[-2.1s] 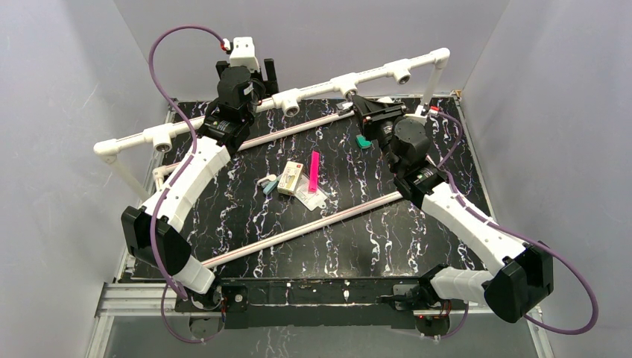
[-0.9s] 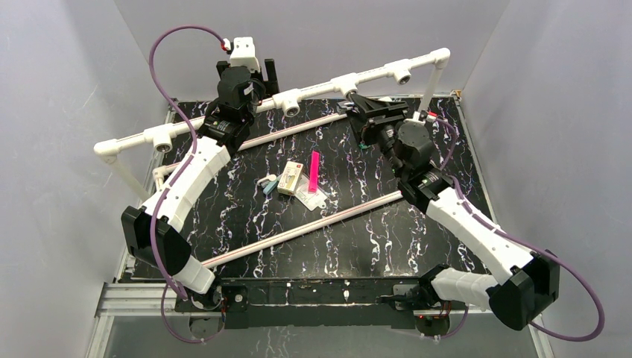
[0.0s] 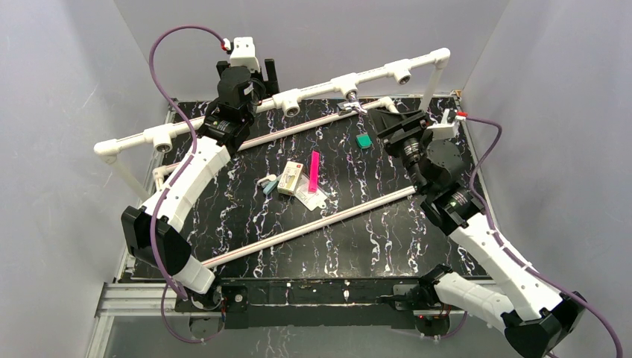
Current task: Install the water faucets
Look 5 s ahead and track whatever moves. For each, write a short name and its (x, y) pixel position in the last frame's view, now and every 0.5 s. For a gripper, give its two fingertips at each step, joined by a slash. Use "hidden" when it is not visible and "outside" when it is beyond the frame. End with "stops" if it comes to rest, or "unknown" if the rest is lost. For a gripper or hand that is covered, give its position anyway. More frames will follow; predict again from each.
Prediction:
robot's right gripper: (372, 109)/(378, 120) (372, 113)/(396, 105) (362, 125)/(383, 102) (355, 116)/(367, 94) (350, 110)/(356, 94) (351, 104)/(353, 97) (351, 103)/(357, 97) (353, 101)/(360, 98) (356, 98)/(359, 102) (356, 99)/(355, 105) (354, 100)/(353, 115)

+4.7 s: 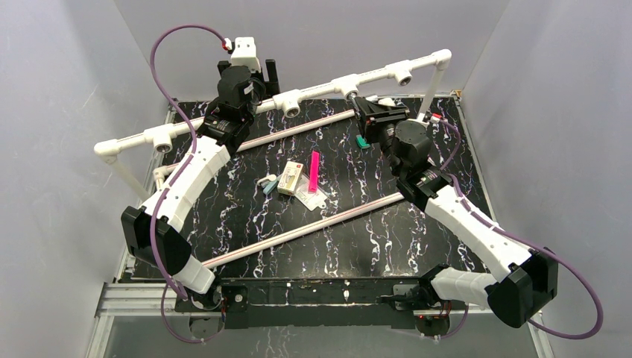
robot's right gripper: (357, 99)/(355, 106) (357, 98)/(356, 115) (361, 107)/(367, 123) (364, 113)/(386, 111) (361, 122)/(386, 99) (353, 126)/(368, 100) (354, 112)/(363, 91) (354, 100)/(357, 91) (354, 100)/(357, 94) (350, 103)/(357, 98) (349, 101)/(355, 102)

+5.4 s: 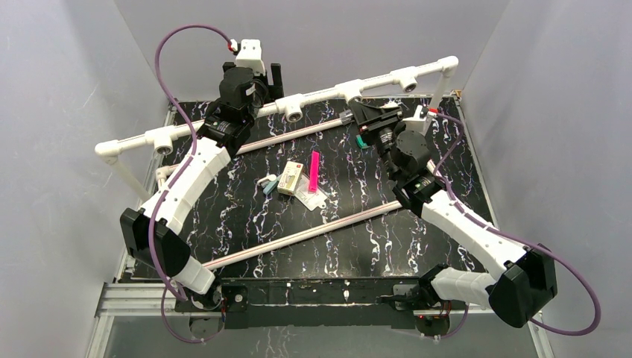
robot's right gripper: (352, 102)/(353, 106) (354, 101)/(353, 106) (362, 97)/(358, 112) (370, 104)/(371, 120) (371, 104)/(389, 110) (368, 118)/(395, 100) (370, 127)/(384, 102) (364, 118)/(368, 97) (360, 109)/(360, 95) (364, 105)/(364, 100) (362, 111)/(367, 105)

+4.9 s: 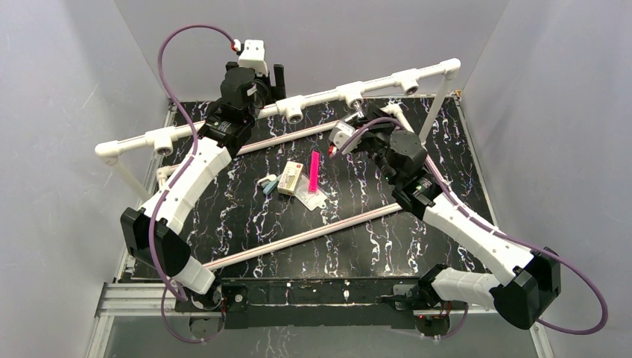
robot's right gripper: (363, 110)/(366, 104) (356, 114)/(363, 110) (354, 117)/(374, 106) (350, 124)/(366, 100) (348, 120)/(350, 102) (349, 112)/(350, 103) (346, 109)/(356, 101) (351, 102)/(362, 101) (360, 102)/(364, 108) (363, 102)/(362, 110) (364, 110)/(365, 124)

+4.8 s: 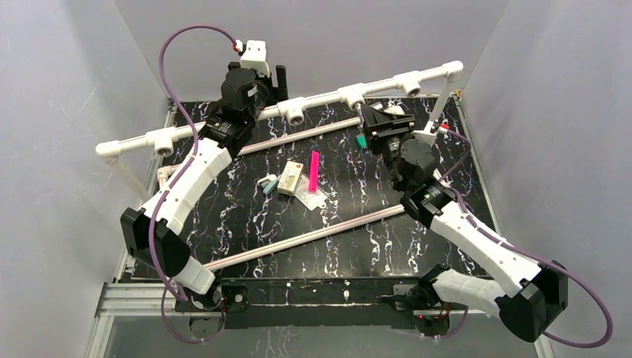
robot's right gripper: (364, 106)/(363, 117) (364, 115)/(369, 130) (363, 119)/(380, 126) (372, 113)/(401, 104) (369, 127)/(390, 105) (376, 123)/(384, 99) (367, 113)/(367, 92) (361, 114)/(360, 101) (360, 110)/(361, 104) (355, 112)/(360, 106) (351, 110)/(358, 109)

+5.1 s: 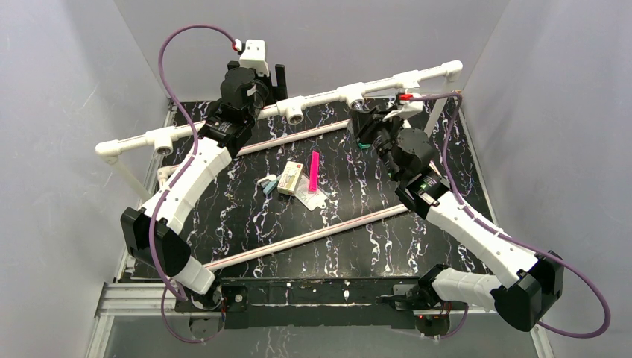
robot's right gripper: (351, 109)/(358, 109) (354, 108)/(355, 112) (355, 107)/(355, 114) (360, 108)/(359, 124) (368, 121)/(374, 136) (379, 126)/(402, 127) (365, 141)/(386, 118) (364, 131)/(373, 108) (356, 116)/(360, 99) (354, 112)/(356, 104) (352, 113)/(360, 107)

